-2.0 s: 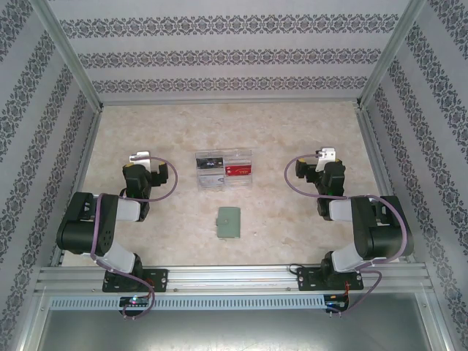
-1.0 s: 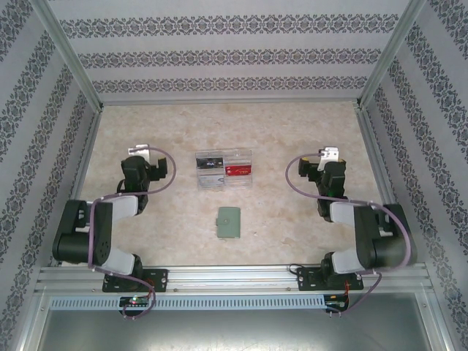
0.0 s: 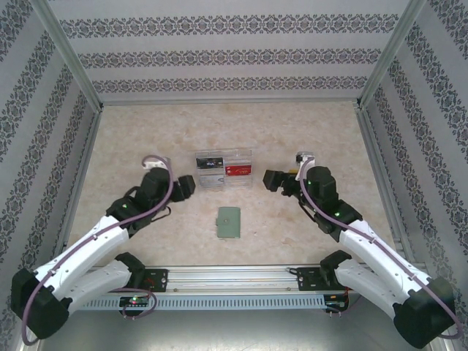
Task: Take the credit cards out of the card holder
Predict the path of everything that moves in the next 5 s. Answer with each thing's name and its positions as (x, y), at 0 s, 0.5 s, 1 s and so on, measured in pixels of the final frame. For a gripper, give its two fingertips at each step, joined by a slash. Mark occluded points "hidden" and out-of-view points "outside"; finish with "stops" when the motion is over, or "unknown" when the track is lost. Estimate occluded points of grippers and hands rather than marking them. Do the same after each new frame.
robot's left gripper: (170, 184)/(190, 180) (212, 220)/(223, 222) (222, 219)/(232, 222) (222, 219)/(229, 222) (225, 220)/(225, 220) (225, 222)/(225, 222) (225, 223)/(226, 223) (221, 221)/(221, 221) (207, 217)/(214, 217) (222, 220)/(232, 222) (227, 219)/(227, 219)
robot's right gripper: (267, 171)/(289, 172) (270, 184)/(292, 185) (270, 183)/(293, 184) (270, 183)/(292, 184) (264, 188)/(286, 189) (243, 207)/(254, 207) (232, 218)/(242, 220) (232, 217)/(233, 217) (235, 217)/(235, 217) stops

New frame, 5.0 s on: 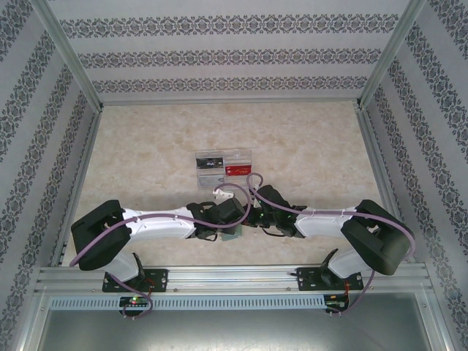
robot's left gripper: (227, 219)/(227, 219) (210, 217)/(210, 217) (217, 212)/(217, 212) (224, 209)/(224, 209) (210, 213)/(211, 213) (203, 214)/(210, 215) (197, 209)/(216, 211) (214, 219)/(227, 220) (218, 225)/(230, 226) (221, 225)/(234, 226) (232, 224)/(245, 225)
robot's right gripper: (236, 217)/(237, 217) (238, 216)/(238, 216) (236, 214)/(248, 217) (240, 215)/(247, 216) (249, 217)/(249, 217) stops

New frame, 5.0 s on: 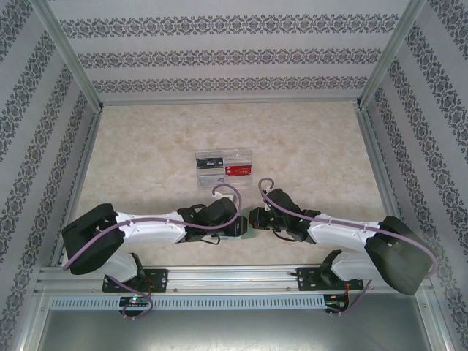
robot's left gripper: (232, 224)/(245, 225) (229, 220)/(241, 221) (219, 221)/(232, 221) (218, 224)/(232, 225) (229, 225)/(242, 226) (240, 225)/(253, 227) (228, 216)/(241, 218) (218, 227)/(231, 228) (223, 228)/(236, 229) (232, 223)/(247, 226) (237, 222)/(247, 224)
robot's right gripper: (250, 218)/(250, 218) (252, 218)/(255, 218) (255, 221)/(255, 221) (255, 221)/(255, 221) (254, 222)/(255, 222) (253, 220)/(256, 220) (256, 220)/(259, 220) (257, 223)/(259, 223) (257, 223)/(259, 223) (257, 223)/(259, 223) (256, 219)/(261, 219)

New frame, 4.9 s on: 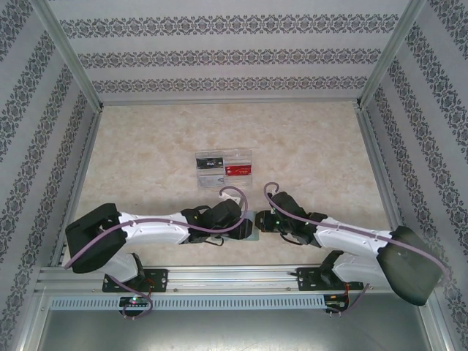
white credit card: hidden (227, 225) (227, 225) (227, 225) (230, 225) (233, 224) (235, 224) (234, 224) (233, 224) (236, 223) (241, 223)
robot's left gripper: (238, 225)/(250, 228) (216, 221)/(220, 221) (216, 225)/(219, 226) (216, 227)/(219, 227) (218, 226)/(220, 227) (214, 226)/(215, 226) (214, 225)/(215, 225) (221, 222)/(223, 222) stops
robot's right gripper: (256, 220)/(260, 220) (247, 218)/(251, 218) (238, 224)/(240, 224) (235, 225)/(238, 225) (234, 225)/(236, 226) (239, 223)/(240, 223) (243, 223)/(243, 223) (238, 223)/(238, 223) (238, 223)/(238, 223) (245, 223)/(245, 223) (242, 223)/(245, 223)

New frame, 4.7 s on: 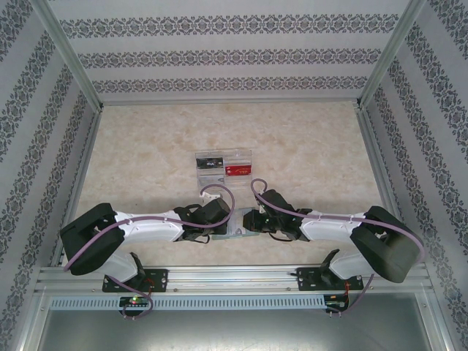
white credit card: (238, 223) (243, 222) (248, 222) (241, 207) (233, 192) (222, 184) hidden hidden hidden hidden (212, 183)
robot's left gripper: (221, 222)/(221, 222) (221, 222)/(221, 222) (221, 222)/(221, 222) (216, 217)/(227, 217) (183, 201)/(210, 201) (159, 207)/(185, 206) (152, 212)/(177, 211) stops
robot's right gripper: (244, 222)/(246, 223) (243, 223)/(243, 223) (255, 222)/(255, 222) (261, 213)/(262, 213) (247, 198)/(247, 198) (219, 189)/(219, 188) (216, 188)/(216, 188) (213, 182)/(213, 181) (214, 182)/(214, 181) (214, 181)/(214, 177) (213, 173)/(213, 168)

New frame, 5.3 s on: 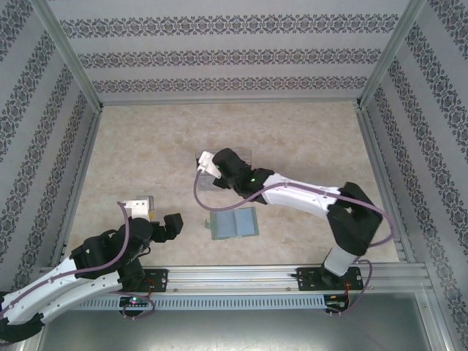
robot's left gripper: (154, 215)/(179, 215) (182, 217)/(202, 219) (208, 221)/(221, 222) (217, 223)/(229, 224) (217, 227)/(229, 228) (225, 226)/(236, 226) (238, 222)/(250, 223) (229, 217)/(241, 218) (216, 224)/(227, 224) (224, 224)/(235, 224) (231, 223)/(242, 224)
robot's right gripper: (218, 167)/(220, 163) (249, 191)/(255, 188) (256, 217)/(261, 216) (255, 219)/(259, 218) stops

